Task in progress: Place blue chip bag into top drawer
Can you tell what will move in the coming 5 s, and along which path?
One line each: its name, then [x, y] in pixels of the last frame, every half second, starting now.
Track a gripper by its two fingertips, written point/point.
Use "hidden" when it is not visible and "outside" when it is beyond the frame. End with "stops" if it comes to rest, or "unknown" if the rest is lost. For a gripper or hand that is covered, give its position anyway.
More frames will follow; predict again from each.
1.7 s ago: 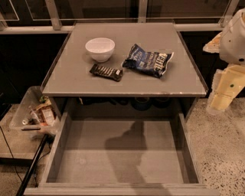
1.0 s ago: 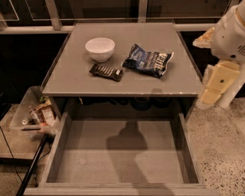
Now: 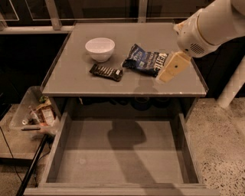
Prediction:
blue chip bag: [148, 62] [148, 62] [148, 62] [148, 62] [148, 62] [148, 62] [147, 62] [145, 63] [142, 65] [141, 65] [145, 64]
robot gripper with yellow fingers: [160, 81]/[174, 28] [159, 79]/[170, 28] [158, 78]/[165, 28] [161, 75]/[165, 30] [160, 73]/[163, 33] [154, 80]/[159, 42] [151, 83]/[156, 48] [149, 83]/[153, 53] [148, 78]/[151, 59] [148, 79]/[151, 60] [153, 75]/[155, 58]

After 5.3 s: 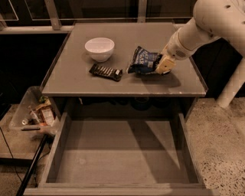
blue chip bag: [149, 62] [156, 58] [159, 62] [160, 79] [160, 96] [158, 99] [150, 105] [138, 119] [129, 126] [128, 130] [128, 132]
robot gripper with yellow fingers: [158, 72]/[160, 56] [165, 67]/[168, 51] [169, 72]/[172, 56] [172, 92]/[176, 74] [170, 109]/[176, 91] [169, 112]/[174, 93] [160, 117]/[166, 100] [148, 129]/[153, 114] [139, 136]/[144, 121] [136, 139]/[141, 125] [136, 142]/[141, 129]

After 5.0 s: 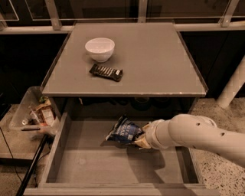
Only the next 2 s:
blue chip bag: [128, 132] [127, 135] [127, 136] [126, 140] [125, 144]
robot gripper with yellow fingers: [136, 142]/[141, 129] [135, 145]/[140, 131] [135, 146]/[140, 132] [134, 149]/[140, 131] [133, 151]/[140, 131]

